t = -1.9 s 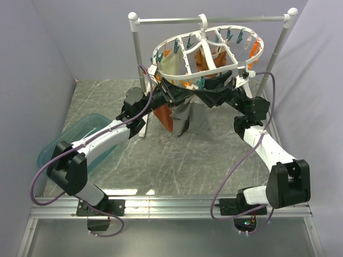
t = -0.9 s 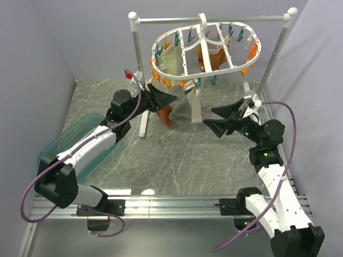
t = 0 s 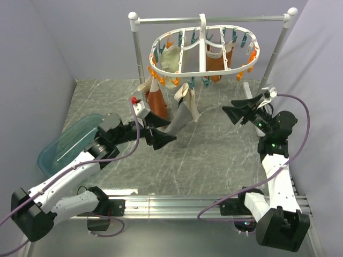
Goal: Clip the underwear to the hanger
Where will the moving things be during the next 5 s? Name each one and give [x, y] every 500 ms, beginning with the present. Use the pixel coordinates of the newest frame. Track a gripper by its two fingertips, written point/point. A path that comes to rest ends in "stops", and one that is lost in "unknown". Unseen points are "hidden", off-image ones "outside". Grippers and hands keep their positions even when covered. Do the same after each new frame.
grey underwear with cream waistband: [182, 109] [188, 106] [189, 108] [192, 107] [191, 109] [192, 108] [191, 108] [189, 108] [187, 108] [185, 108] [183, 109]
robot's left gripper: [170, 122]/[176, 136] [190, 105]/[197, 115] [191, 95]/[198, 101] [191, 93]/[199, 100] [194, 89]/[202, 96] [194, 85]/[204, 91] [195, 86]/[206, 91] [192, 83]/[204, 89] [185, 78]/[199, 83] [183, 78]/[197, 82] [182, 86]/[194, 91]
robot's right gripper: [223, 106]/[232, 101] [227, 87]/[235, 83] [218, 87]/[225, 82] [210, 84]/[216, 79] [207, 85]/[215, 78] [206, 84]/[212, 79] [204, 85]/[213, 77] [202, 82]/[212, 74] [199, 80]/[210, 72] [204, 76]/[209, 73] [202, 75]/[204, 73]

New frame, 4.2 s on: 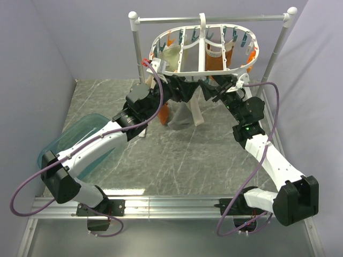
grey underwear with cream waistband: [186, 108] [184, 108] [183, 109] [184, 109] [189, 111] [184, 109] [187, 110] [174, 103] stops
robot's left gripper: [184, 78]/[198, 82] [181, 80]/[195, 84] [183, 87]/[195, 93] [187, 79]/[195, 82] [182, 82]/[191, 83] [173, 87]/[182, 89] [176, 88]/[185, 90] [188, 78]/[198, 81] [190, 84]/[202, 83] [192, 82]/[204, 80] [194, 78]/[204, 77]
robot's right gripper: [199, 79]/[210, 72] [205, 76]/[207, 74] [200, 75]/[202, 74] [201, 78]/[204, 76] [202, 77]/[204, 76] [201, 79]/[203, 77] [197, 87]/[200, 84] stops

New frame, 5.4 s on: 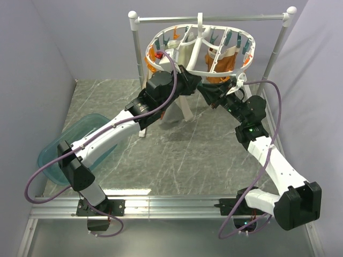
grey underwear with cream waistband: [176, 105] [178, 104] [176, 106] [176, 104] [177, 106] [178, 106] [177, 107] [179, 106] [185, 107] stops
robot's right gripper: [198, 87]/[200, 84] [197, 110]/[206, 101] [192, 129]/[202, 116] [186, 131]/[195, 117] [183, 133]/[188, 119] [186, 131]/[194, 118] [185, 119]/[193, 108] [188, 107]/[191, 103] [198, 106]/[199, 104] stops

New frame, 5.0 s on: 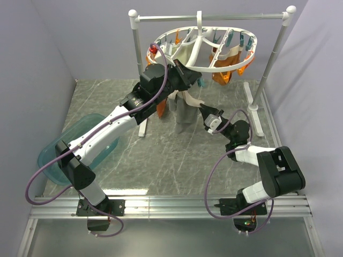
grey underwear with cream waistband: [186, 108] [177, 105] [176, 104] [172, 103] [175, 105] [176, 106] [183, 106] [190, 106] [187, 106] stops
robot's left gripper: [199, 73]/[199, 73] [198, 73]/[199, 73] [199, 74]/[199, 74] [199, 74]/[199, 74] [199, 74]/[199, 74] [199, 75]/[199, 74] [199, 74]/[200, 74] [198, 78]/[198, 78] [199, 78]/[199, 78] [200, 81]/[200, 81] [198, 81]/[198, 81]
robot's right gripper: [199, 106]/[200, 104] [199, 104]/[200, 103] [191, 125]/[196, 115] [183, 130]/[188, 117] [185, 120]/[192, 109] [189, 115]/[195, 106] [193, 110]/[193, 110] [201, 99]/[201, 99] [201, 93]/[201, 93] [200, 100]/[200, 100] [199, 100]/[199, 100]

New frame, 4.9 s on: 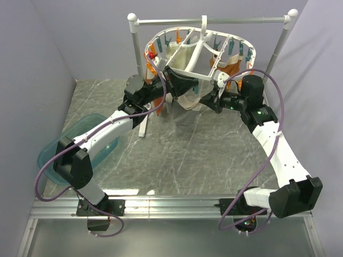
grey underwear with cream waistband: [188, 104] [189, 102] [190, 103] [191, 102] [192, 104] [193, 105] [191, 106] [191, 105] [192, 104] [195, 103] [199, 103]
white oval clip hanger: [200, 55] [192, 53] [195, 52] [196, 51] [196, 51] [197, 52] [200, 52] [204, 50] [203, 51] [203, 51] [206, 50]
robot's left gripper: [198, 81]/[198, 82] [197, 79]/[198, 79] [198, 80]/[199, 81] [200, 81]/[200, 81] [199, 79]/[199, 80] [200, 81]/[200, 81] [200, 81]/[200, 82] [196, 78]/[199, 83] [189, 79]/[195, 88] [181, 90]/[188, 100] [173, 92]/[183, 100]
robot's right gripper: [199, 100]/[199, 100] [200, 97]/[200, 97] [201, 96]/[201, 96] [200, 95]/[200, 95] [199, 92]/[199, 92] [198, 87]/[198, 87] [197, 87]/[197, 87] [199, 86]/[199, 86] [203, 91]/[203, 91] [207, 95]/[207, 95] [211, 98]/[216, 98]

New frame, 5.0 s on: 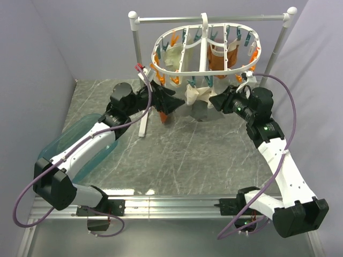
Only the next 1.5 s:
robot's left gripper: [174, 92]/[184, 100] [138, 93]/[153, 94] [109, 109]/[127, 108] [103, 124]/[122, 124]
robot's right gripper: [210, 98]/[215, 98] [224, 101]/[236, 101] [227, 119]/[243, 117] [225, 135]/[241, 133]

